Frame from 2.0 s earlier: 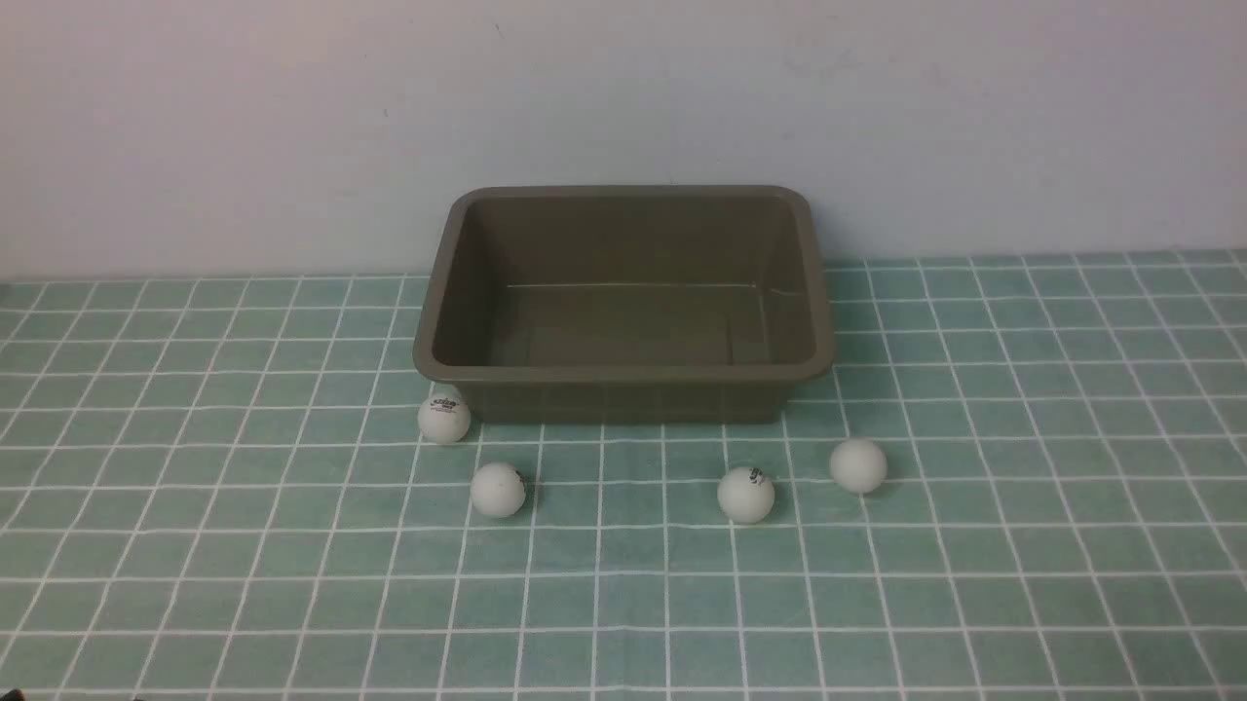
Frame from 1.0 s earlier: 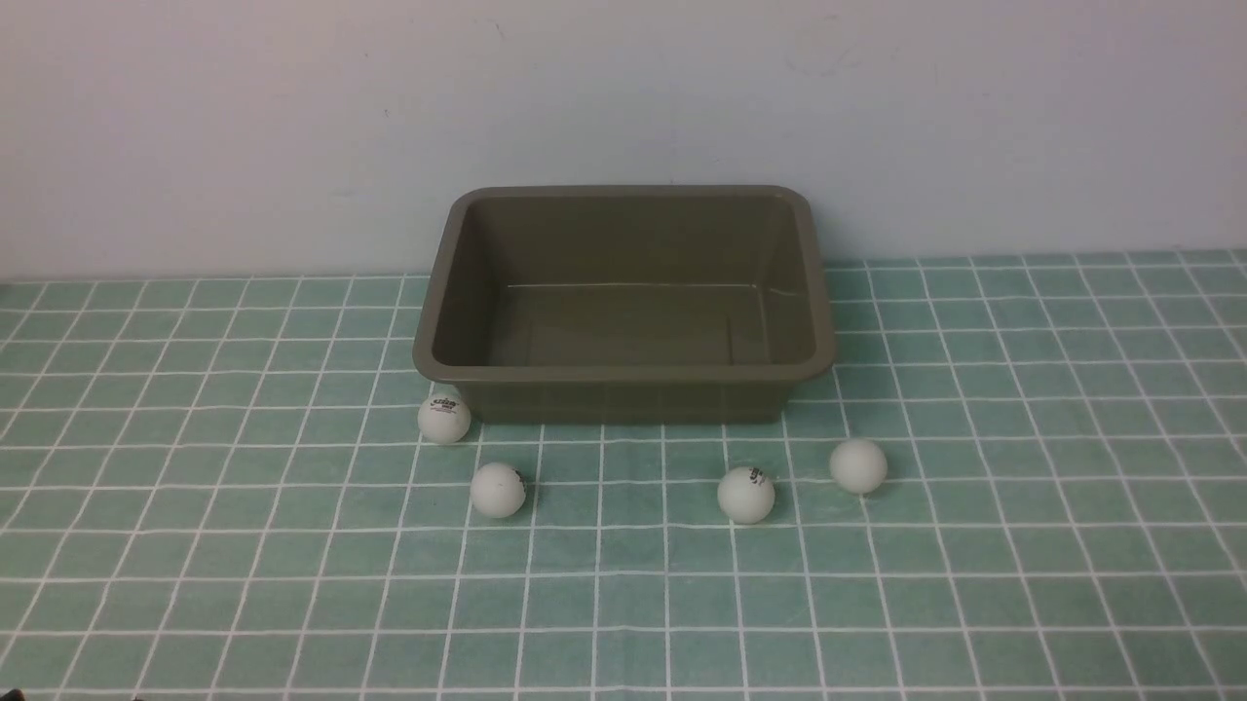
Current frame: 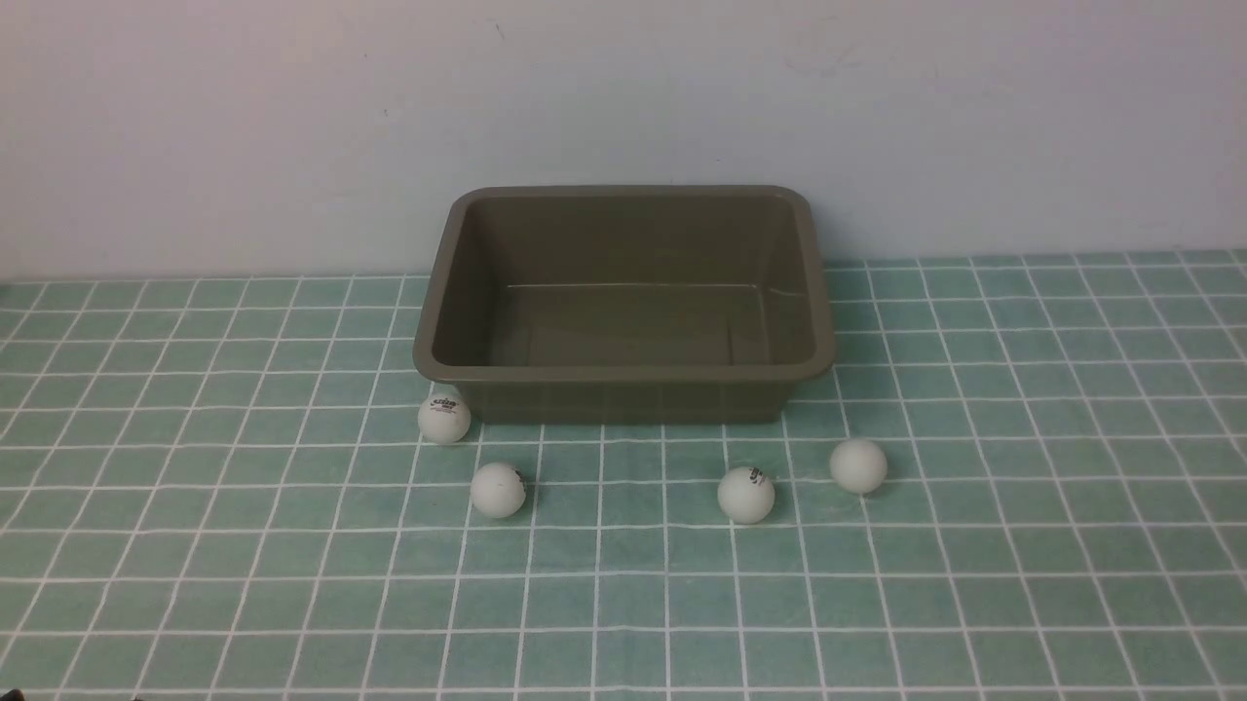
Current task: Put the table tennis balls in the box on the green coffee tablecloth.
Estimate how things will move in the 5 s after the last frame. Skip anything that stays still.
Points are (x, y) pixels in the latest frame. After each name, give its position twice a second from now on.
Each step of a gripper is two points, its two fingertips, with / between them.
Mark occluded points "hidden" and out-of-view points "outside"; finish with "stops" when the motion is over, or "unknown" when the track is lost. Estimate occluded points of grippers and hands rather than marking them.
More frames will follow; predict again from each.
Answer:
robot's left gripper: outside outside outside outside (105, 683)/(158, 658) outside/(86, 617) (22, 499)/(129, 526) (11, 476)/(122, 509) (17, 485)/(127, 518) (24, 497)/(132, 530) (24, 498)/(132, 532)
robot's right gripper: outside outside outside outside outside outside (1179, 557)/(1233, 525) (1055, 476)/(1093, 459) (910, 472)/(943, 451) (875, 434)/(909, 418) (850, 452)/(888, 434)

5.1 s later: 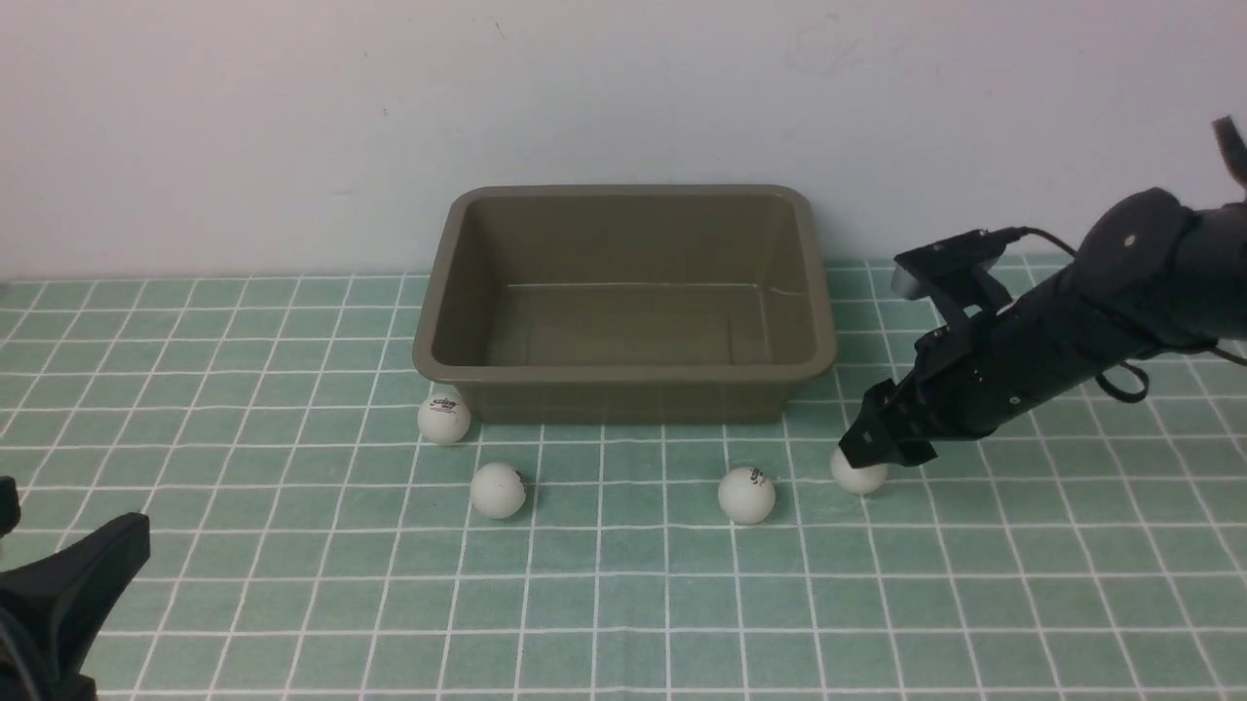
white table tennis ball: (859, 465) hidden hidden (758, 266) (753, 327) (751, 320) (750, 308) (748, 315) (743, 328) stops
white table tennis ball: (746, 495) (746, 495) (746, 495) (746, 495) (746, 495) (746, 495) (740, 491) (723, 482) (663, 459) (642, 454) (643, 462)
robot's right gripper: (850, 456)/(889, 437) (836, 472)/(870, 454) (818, 301)/(856, 283) (738, 280)/(770, 264) (815, 192)/(857, 155) (857, 172)/(913, 156) (716, 455)/(772, 439) (707, 515)/(766, 499) (703, 480)/(765, 466) (703, 478)/(765, 463) (720, 310)/(790, 286)

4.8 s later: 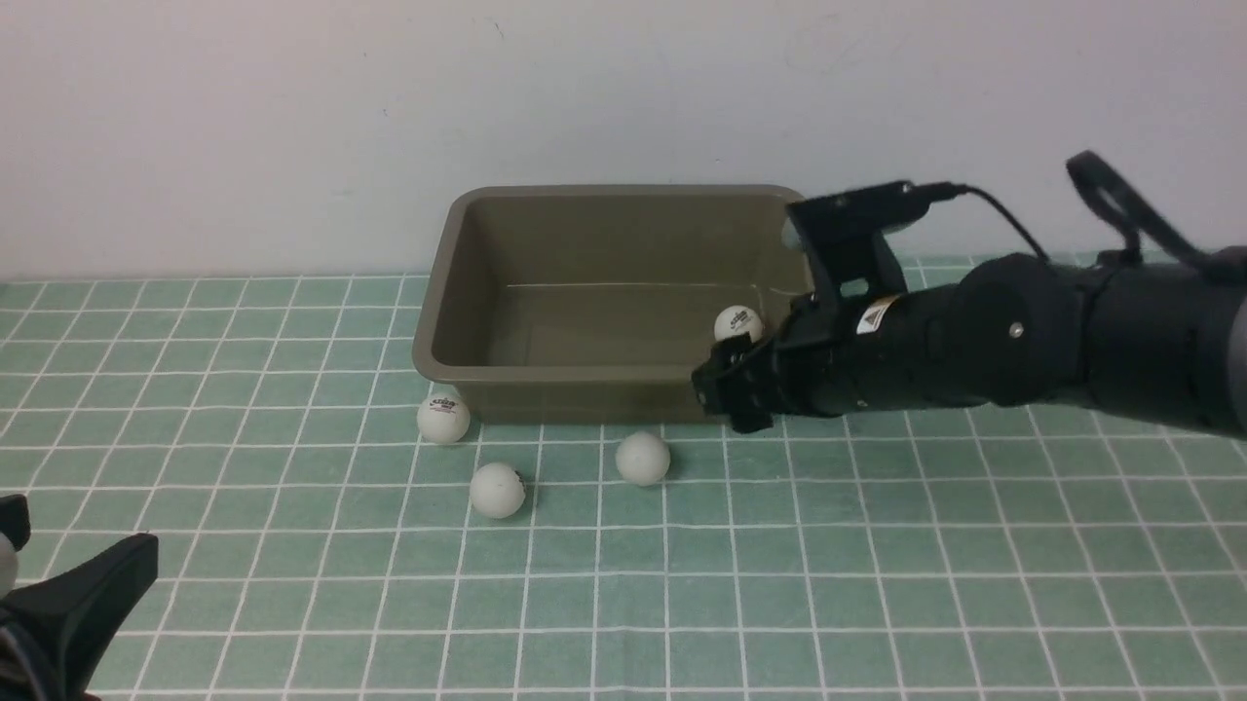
robot's right gripper: (707, 387)/(772, 368) (736, 333)/(806, 302) (667, 477)/(730, 441) (608, 489)/(671, 462) (593, 484)/(661, 457) (606, 476)/(672, 451) (610, 457)/(666, 440) (607, 461)/(669, 439) (608, 471)/(672, 448) (616, 476)/(667, 458) (628, 487)/(668, 464)

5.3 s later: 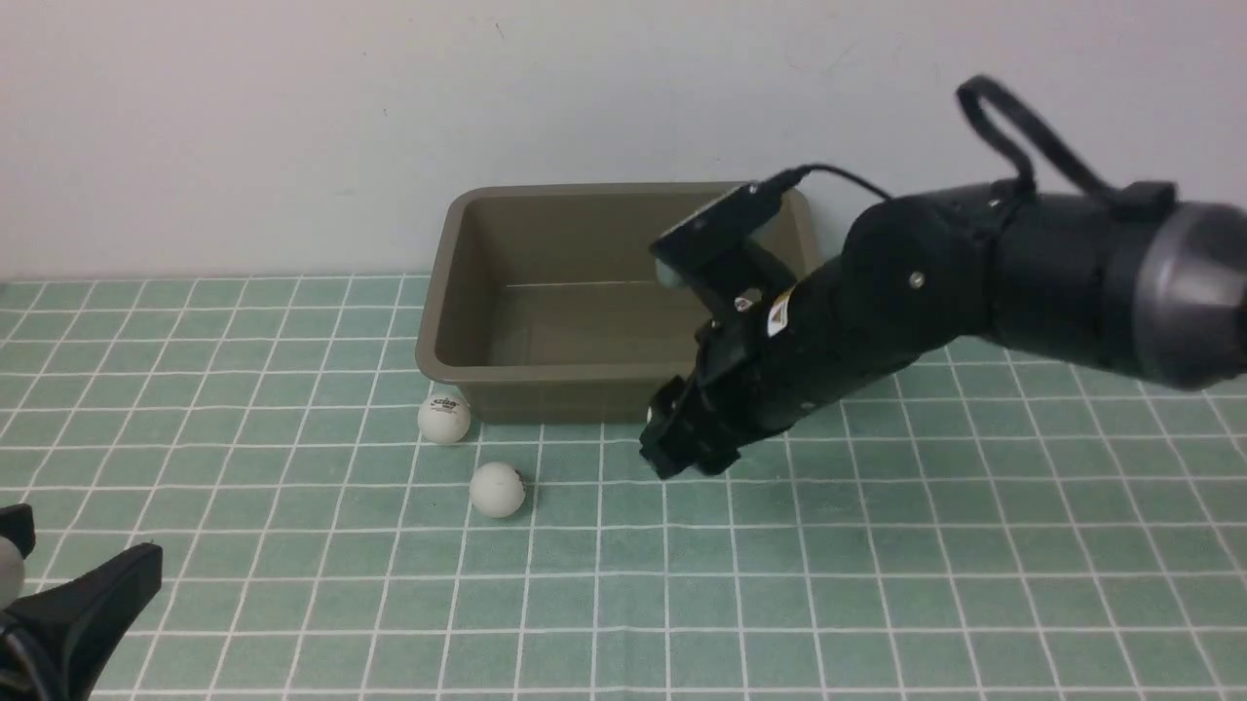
white table tennis ball: (674, 415) (719, 259) (729, 300) (701, 370) (655, 376) (638, 377) stops
robot's left gripper: (39, 528)/(144, 564) (39, 528)/(144, 564) (39, 528)/(144, 564) (39, 528)/(144, 564) (39, 528)/(144, 564) (34, 517)/(140, 553) (225, 476)/(301, 500) (390, 460)/(445, 474) (460, 485)/(515, 500) (516, 490)/(556, 500) (566, 312)/(605, 334)
robot's right gripper: (659, 446)/(698, 413) (741, 274)/(784, 257) (711, 264)/(754, 240) (778, 64)/(832, 22) outside (1222, 247)/outside (1224, 406)/outside (1224, 390)/outside (1229, 337)/outside stops

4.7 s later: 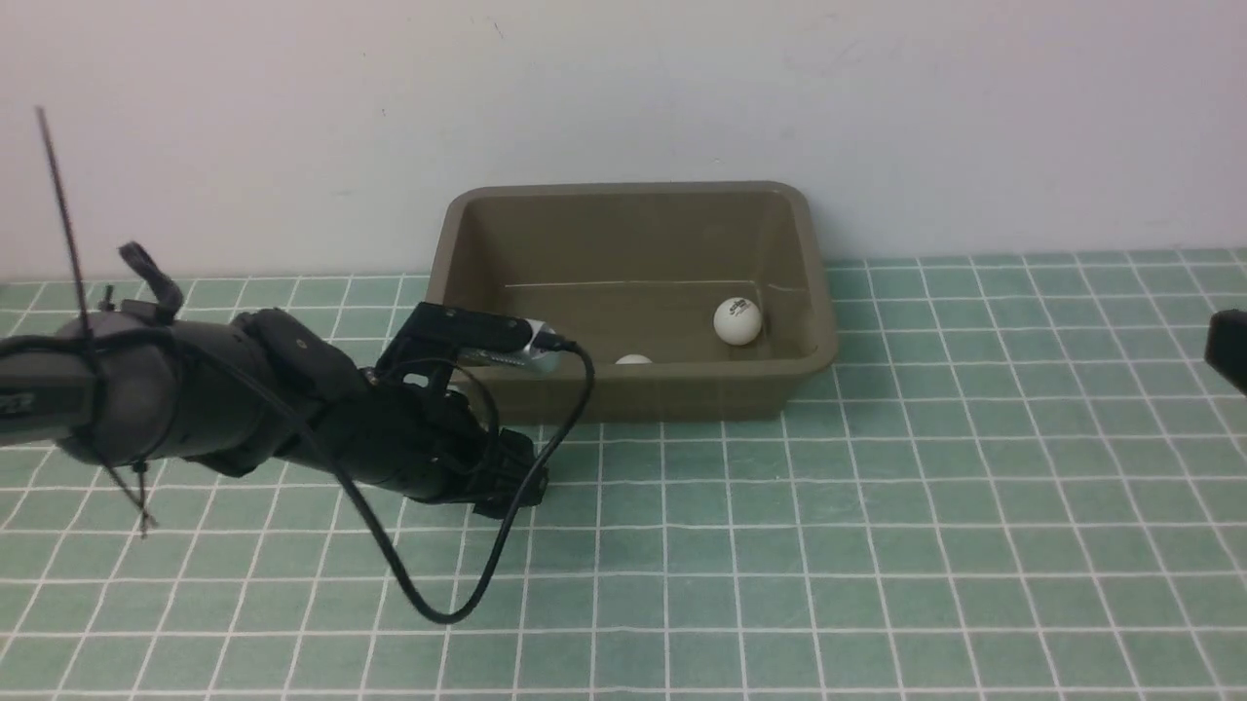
white table tennis ball: hidden hidden (555, 290) (540, 345) (501, 374) hidden (503, 364) (514, 355) (518, 337) (517, 339) (516, 347)
robot's left gripper: (554, 489)/(590, 504) (541, 268)/(577, 299) (480, 239)/(541, 283) (343, 168)/(421, 198) (455, 230)/(513, 258) (536, 460)/(580, 489) (367, 450)/(415, 487) (238, 363)/(288, 392) (288, 317)/(324, 355) (356, 360)/(379, 395) (375, 360)/(404, 395)
robot's right gripper: (1229, 337)/outside (1226, 349)/outside (1218, 394)/outside (1218, 394)/outside (1225, 377)/outside (1225, 376)/outside (1225, 385)/outside (1228, 425)/outside (1228, 447)/outside (1226, 460)/outside (1227, 462)/outside

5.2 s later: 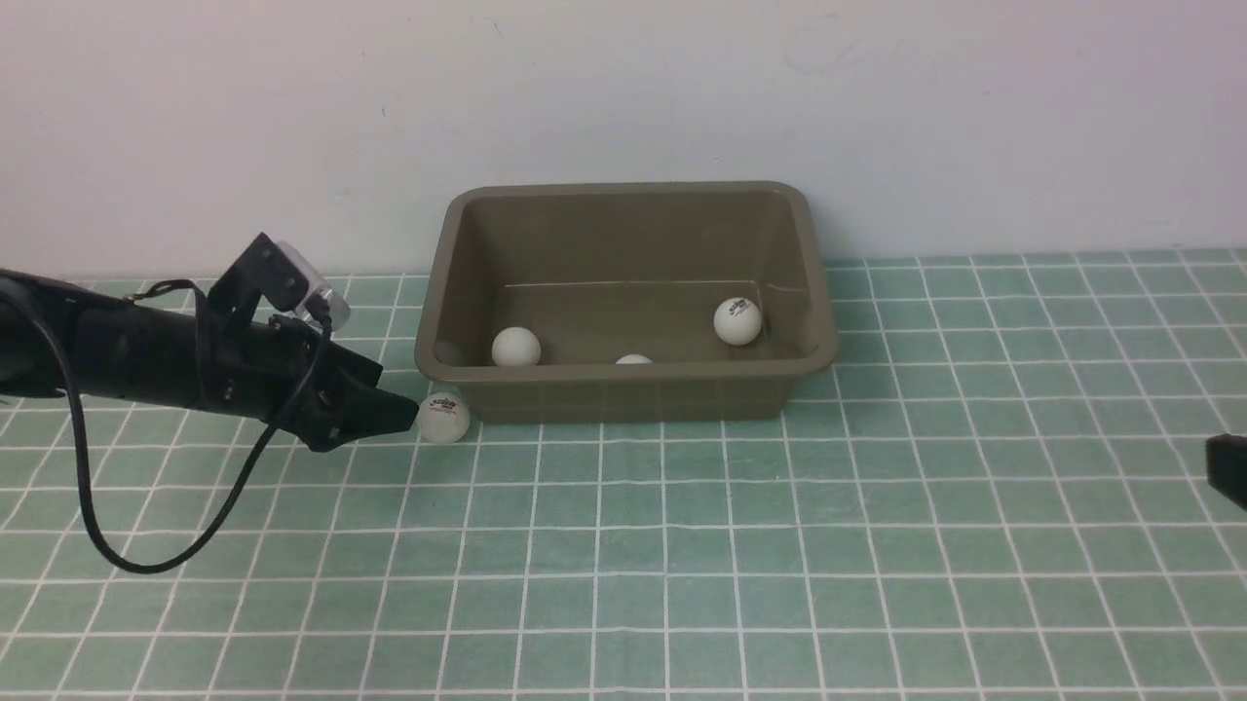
white table tennis ball: (444, 419) (444, 419) (443, 415) (440, 409) hidden hidden (503, 290) (544, 350) (595, 315) (648, 280) (690, 280)
robot's left gripper: (381, 376)/(408, 410) (397, 369)/(425, 400) (422, 386)/(448, 422) (440, 380)/(466, 420) (421, 390)/(439, 417) (316, 274)/(344, 294) (478, 264)/(498, 290) (449, 206)/(488, 246) (329, 119)/(385, 162) (341, 128)/(396, 167) (353, 129)/(405, 165)
robot's right gripper: (1227, 462)/outside (1226, 454)/outside (1226, 452)/outside (1226, 452)/outside (1225, 452)/outside (1225, 452)/outside (1226, 462)/outside outside outside outside outside

